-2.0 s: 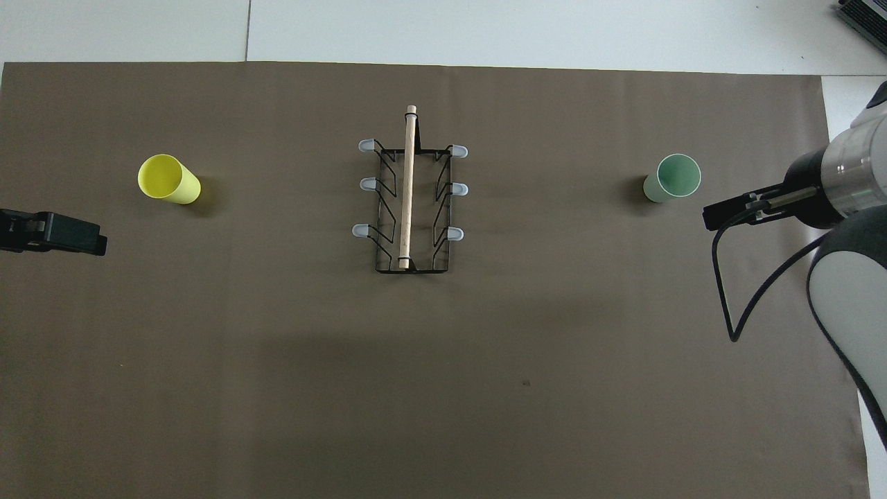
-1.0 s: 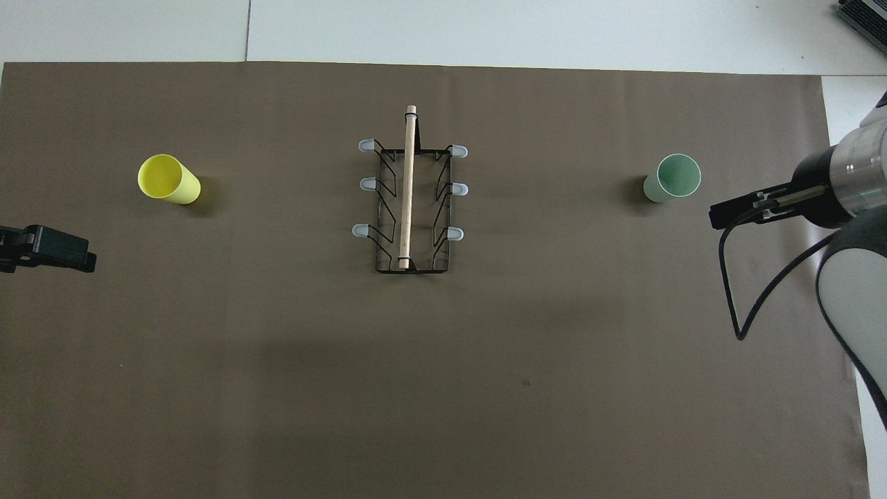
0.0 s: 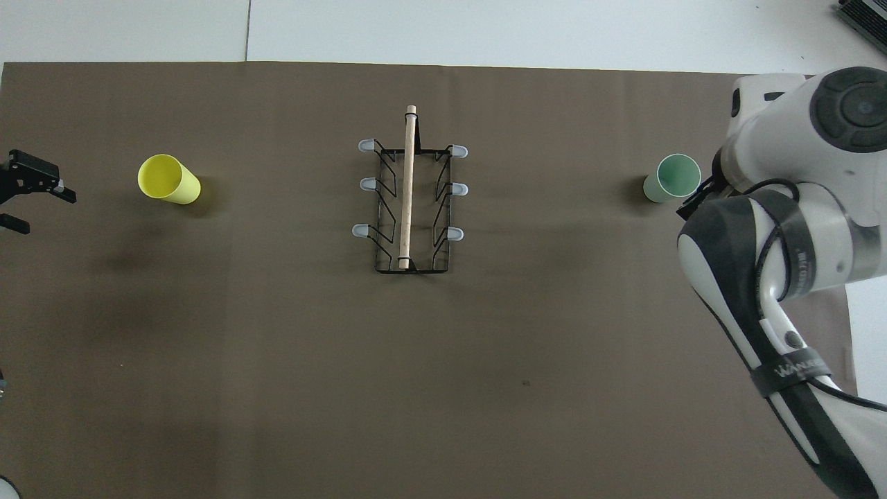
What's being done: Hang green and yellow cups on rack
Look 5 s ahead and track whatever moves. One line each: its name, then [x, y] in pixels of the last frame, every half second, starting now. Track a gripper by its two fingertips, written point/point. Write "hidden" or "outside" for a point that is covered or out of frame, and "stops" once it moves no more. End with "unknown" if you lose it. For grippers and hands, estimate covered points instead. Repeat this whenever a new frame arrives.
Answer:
green cup: [672, 179] [672, 179] hidden [672, 179] [672, 179] [672, 179] [672, 179] [672, 179] [675, 179] [690, 183] [694, 180]
robot's left gripper: [69, 198]/[25, 227] [63, 195]/[56, 247] [61, 226]/[81, 271] [106, 212]/[134, 250] [128, 199]/[162, 231] [132, 193]/[168, 223] [136, 186]/[174, 216] [137, 179]/[175, 207] [153, 172]/[191, 201] [160, 173]/[198, 201] [166, 169]/[194, 188]
robot's right gripper: [739, 160]/[693, 203] [695, 140]/[673, 194] [689, 145]/[686, 200] [634, 165]/[643, 214] [617, 168]/[627, 215] [618, 173]/[632, 218] [639, 173]/[658, 215] [642, 173]/[664, 214] [653, 168]/[679, 207] [670, 167]/[697, 203] [674, 170]/[694, 191]

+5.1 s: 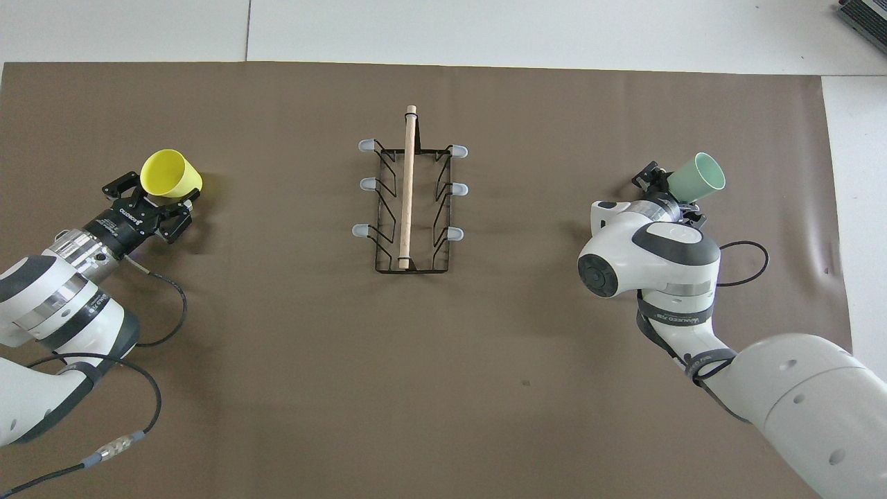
yellow cup: [170, 175] [170, 156] [175, 146] [178, 145] [161, 147] [146, 153] [165, 167] [192, 183] [198, 187] hidden hidden
green cup: [694, 179] [698, 174] [673, 180] [628, 187] [592, 189] [580, 178] [568, 160] [516, 164] [474, 183] [462, 200] [455, 214]
robot's left gripper: [166, 168]/[194, 188] [158, 145]/[185, 172] [165, 123]/[184, 157] [177, 119]/[180, 156] [153, 119]/[143, 155] [140, 119]/[119, 154] [159, 135]/[133, 169] [186, 156]/[158, 190] [187, 158]/[159, 193] [192, 161]/[164, 196] [193, 162]/[167, 197]
robot's right gripper: [675, 170]/[694, 191] [679, 163]/[695, 187] [646, 174]/[653, 203] [612, 179]/[606, 209] [570, 174]/[557, 200] [559, 140]/[548, 166] [553, 126]/[541, 155] [486, 129]/[465, 156] [467, 143]/[445, 169] [454, 165]/[432, 189] [446, 182]/[425, 206]

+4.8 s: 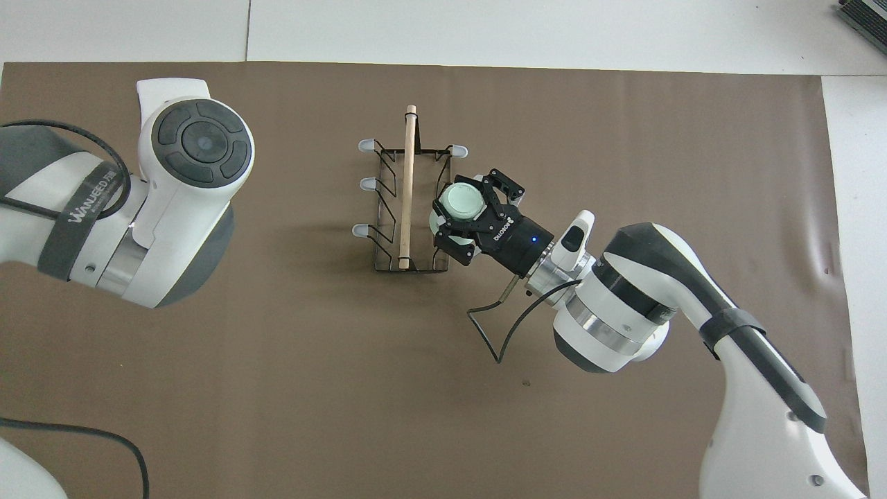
yellow cup: hidden hidden [215, 177] [232, 175] [236, 175] stops
green cup: [457, 211] [450, 221] [448, 222] [446, 222] [444, 230] [454, 228] [456, 229] [450, 234] [442, 240] [445, 237] [450, 237]
robot's left gripper: [192, 162]/[164, 197] [215, 163]/[189, 199] [228, 157]/[204, 195] [246, 157]/[221, 194] stops
robot's right gripper: [450, 176]/[429, 200] [442, 187]/[422, 211] [440, 188]/[421, 212] [440, 188]/[420, 212] [435, 201]/[415, 223] [452, 198]/[429, 219] [452, 196]/[428, 217] [440, 206]/[417, 228] [434, 212]/[412, 233] [446, 209]/[410, 244] [456, 206]/[414, 240]

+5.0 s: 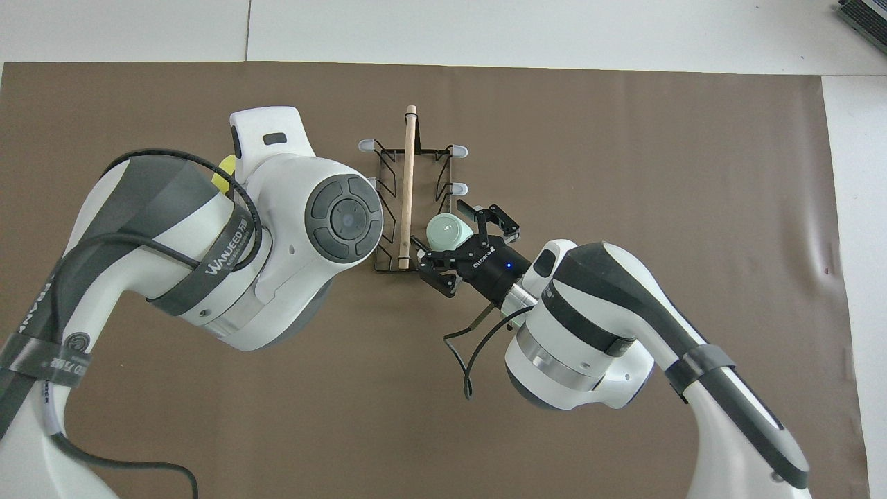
yellow cup: [241, 176] [268, 179] [297, 190] [314, 211] [329, 224] [336, 227] [345, 230] [352, 231] [365, 232] stops
robot's left gripper: [250, 160]/[225, 197] [270, 164]/[245, 200] [297, 172]/[272, 208] [321, 192]/[296, 226] [336, 204]/[311, 239] [340, 206]/[316, 240] [351, 211]/[327, 244] [362, 209]/[333, 251] [359, 191]/[327, 243] [277, 136]/[247, 192] [207, 109]/[179, 164]
robot's right gripper: [456, 205]/[414, 239] [489, 165]/[450, 210] [545, 125]/[518, 181] [636, 140]/[628, 198] [687, 163]/[694, 221] [760, 166]/[773, 229] [778, 195]/[774, 258] [782, 231]/[746, 284] [779, 243]/[727, 282] [801, 231]/[742, 261] [823, 220]/[756, 233]

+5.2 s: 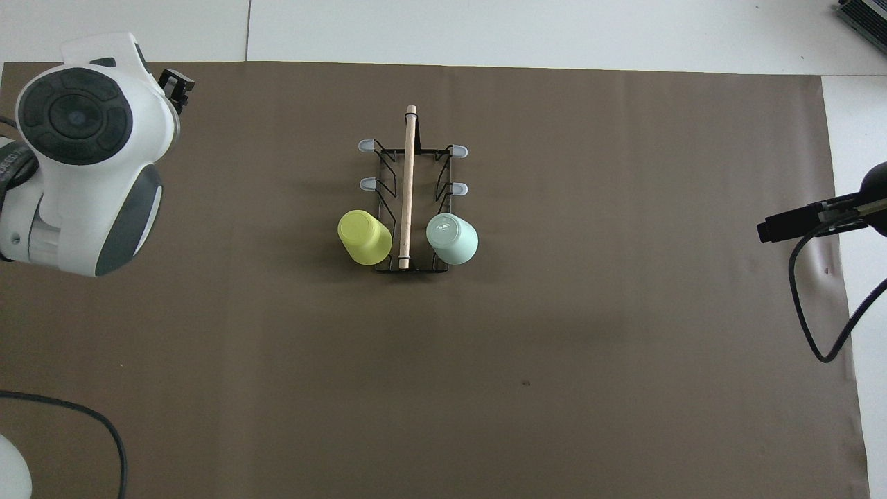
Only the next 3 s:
robot's left gripper: [174, 100]/[145, 155] [117, 105]/[83, 156] [122, 133]/[71, 172] [106, 205]/[31, 214] [87, 243]/[4, 246] [90, 231]/[10, 235] [103, 241]/[22, 240]

